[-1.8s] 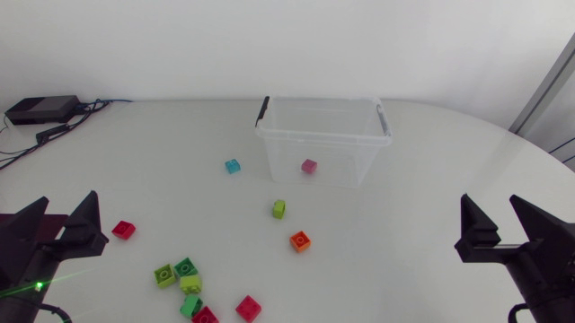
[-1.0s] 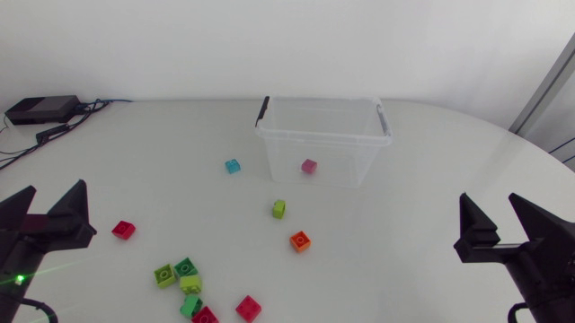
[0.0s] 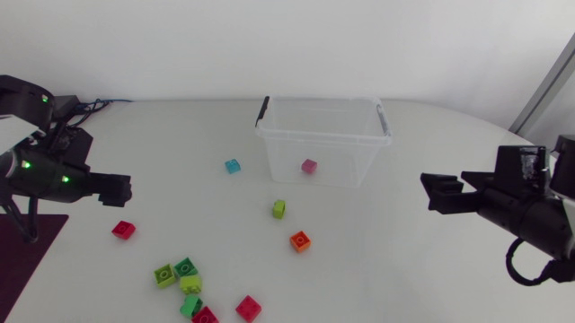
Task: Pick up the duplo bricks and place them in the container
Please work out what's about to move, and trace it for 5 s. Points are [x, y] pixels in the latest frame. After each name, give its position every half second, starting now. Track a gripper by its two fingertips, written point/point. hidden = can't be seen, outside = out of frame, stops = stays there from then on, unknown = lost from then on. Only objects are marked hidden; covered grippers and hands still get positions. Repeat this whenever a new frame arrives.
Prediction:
red duplo brick: [124, 231] [124, 231] [125, 231] [125, 224] [146, 192] [183, 147] [220, 101] [258, 99] [289, 130] [300, 171] [300, 171]
orange duplo brick: [300, 241] [300, 241] [300, 241] [300, 241] [301, 242] [303, 242] [305, 243] [328, 195] [345, 159] hidden hidden
robot's left gripper: [94, 196]/[134, 200] [101, 221]/[131, 228] [114, 229]/[138, 237] [129, 224]/[138, 228] [143, 178]/[152, 182] [170, 123]/[180, 125] [222, 95]/[231, 97] [261, 89]/[271, 91] [280, 100]/[300, 104] [231, 107]/[255, 114] [221, 127]/[239, 140]
robot's right gripper: [416, 180]/[459, 179] [400, 210]/[439, 198] [379, 230]/[413, 208] [348, 248]/[376, 223] [305, 249]/[332, 223] [293, 257]/[318, 235] [297, 252]/[308, 242] [325, 205]/[336, 199] [350, 145]/[363, 141] [350, 107]/[363, 103] [345, 116]/[359, 113]

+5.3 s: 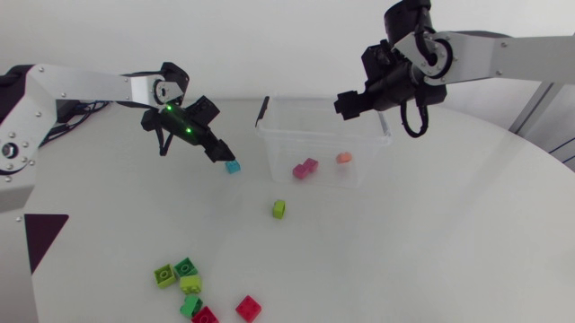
blue duplo brick: [233, 166] [233, 166] [234, 161] [240, 123] [272, 101] [293, 137] [296, 157] stops
lime duplo brick: [279, 209] [279, 209] [279, 209] [279, 209] [279, 209] [279, 209] [279, 209] [282, 203] [289, 187] [304, 161] [332, 120]
robot's left gripper: [221, 148]/[235, 163] [223, 159]/[234, 175] [232, 163]/[237, 170] [232, 119]/[236, 126] [282, 95]/[287, 103] [267, 93]/[281, 110] [203, 96]/[218, 116] [166, 139]/[179, 164] [160, 187]/[170, 218] [152, 242]/[157, 282] [156, 259]/[163, 297]
robot's right gripper: [339, 116]/[367, 109] [318, 154]/[351, 136] [296, 216]/[321, 191] [292, 235]/[312, 208] [291, 233]/[309, 207] [290, 231]/[307, 205] [278, 223]/[293, 196] [275, 224]/[284, 203] [278, 224]/[282, 214] [308, 159]/[315, 149] [334, 136]/[343, 127]

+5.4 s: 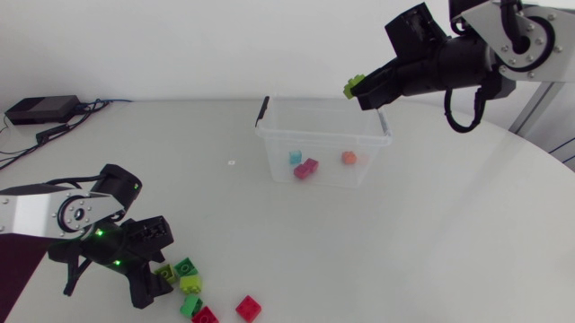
lime duplo brick: [355, 87] [348, 125] [340, 163] [339, 170] [339, 170] [339, 170] [339, 170] [339, 170] [339, 170] hidden [339, 170]
lime duplo brick: [164, 275] [177, 213] [190, 151] [246, 110] [290, 104] [306, 126] [317, 153] [323, 170] stops
robot's left gripper: [164, 264]/[172, 296] [161, 270]/[164, 282] [179, 159]/[185, 170] [249, 107]/[257, 116] [290, 110]/[298, 118] [296, 109]/[312, 126] [259, 126]/[282, 151] [185, 160]/[208, 191] [164, 161]/[187, 196] [160, 168]/[182, 203] [153, 176]/[174, 211]
robot's right gripper: [350, 97]/[361, 91] [343, 124]/[354, 118] [344, 109]/[368, 97] [329, 175]/[354, 152] [333, 265]/[351, 231] [331, 319]/[343, 276] outside/[329, 319] outside outside [334, 295]/[338, 277] outside/[336, 295]

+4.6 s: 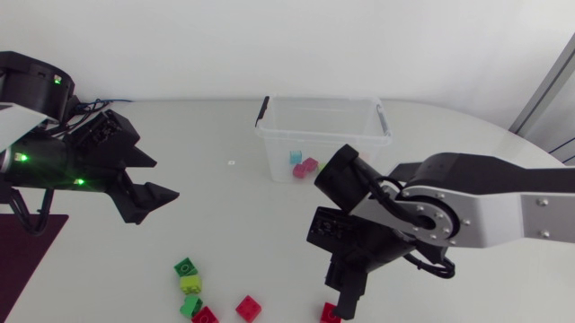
red duplo brick: [332, 315] [332, 315] [336, 297] [341, 279] [344, 277] [348, 279] [351, 281] [356, 252] [349, 137] [342, 153] [339, 168]
dark green duplo brick: [185, 268] [185, 268] [185, 268] [185, 268] [185, 268] [185, 268] [185, 268] [185, 268] [189, 254] [216, 178] [248, 112]
robot's left gripper: [158, 168]/[180, 203] [154, 179]/[174, 214] [156, 203]/[173, 240] [166, 244]/[178, 284] [178, 248]/[191, 287] [170, 242]/[186, 278] [184, 250]/[196, 288] [178, 254]/[190, 287] [185, 255]/[190, 268] [197, 178]/[205, 189] [247, 112]/[256, 120]
robot's right gripper: [330, 287]/[335, 268] outside/[340, 301] outside/[339, 316] [344, 299]/[349, 283] [349, 294]/[354, 278] [352, 301]/[358, 284] [355, 301]/[360, 285] [357, 273]/[363, 258] [342, 155]/[353, 147] [338, 125]/[348, 121] [334, 126]/[357, 118]

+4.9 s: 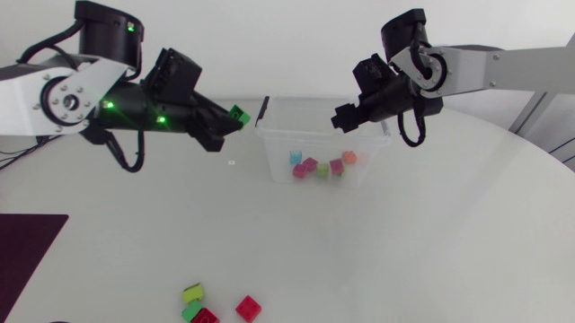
lime duplo brick: [323, 170] [311, 173] [311, 173] [311, 173] hidden [311, 173] hidden [311, 173] [311, 173] hidden hidden
red duplo brick: [337, 166] [344, 176] [343, 176] hidden hidden hidden hidden hidden [343, 176] hidden hidden
dark green duplo brick: [238, 117] [278, 112] [283, 168] [287, 173] [287, 173] [287, 173] hidden [287, 173] [287, 173] hidden hidden
red duplo brick: [249, 309] [249, 309] [249, 309] [249, 309] [249, 309] [249, 309] [249, 309] [248, 309] hidden [255, 247] [288, 205]
robot's left gripper: [234, 122]/[242, 130] [277, 102]/[285, 108] [273, 112]/[294, 127] [218, 138]/[239, 161] [178, 187]/[194, 217] [161, 203]/[177, 236] [150, 209]/[166, 243] [147, 208]/[163, 242] [154, 231]/[166, 267] [176, 266]/[182, 311] [184, 263]/[193, 306]
robot's right gripper: [335, 128]/[355, 121] [337, 124]/[365, 111] [325, 190]/[351, 166] [287, 280]/[303, 241] [276, 321]/[280, 273] outside/[257, 280] outside/[246, 286] outside/[244, 289] [254, 320]/[247, 305] [260, 262]/[257, 245] [290, 222]/[289, 203]

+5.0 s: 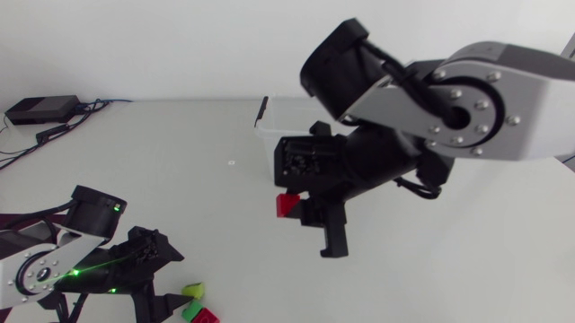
red duplo brick: [288, 205] [323, 108] [335, 109] [328, 160] [330, 166] stops
lime duplo brick: [193, 291] [195, 281] [195, 281] [194, 280] [196, 259] [216, 165] [262, 113] [282, 112] [279, 156] stops
robot's left gripper: [184, 263]/[193, 306] [182, 253]/[193, 294] [186, 260]/[195, 302] [198, 277]/[202, 304] [197, 269]/[199, 279] [219, 167]/[224, 176] [270, 113]/[276, 119] [280, 107]/[293, 118] [244, 98]/[273, 119] [197, 156]/[230, 179] [176, 195]/[210, 220]
robot's right gripper: [290, 222]/[289, 203] [316, 115]/[322, 101] [334, 108]/[341, 99] [332, 106]/[355, 86] [340, 155]/[366, 124] [388, 197]/[420, 171] [427, 199]/[468, 180] [457, 196]/[509, 183] [458, 199]/[514, 188] [452, 210]/[507, 198] [442, 218]/[496, 204]

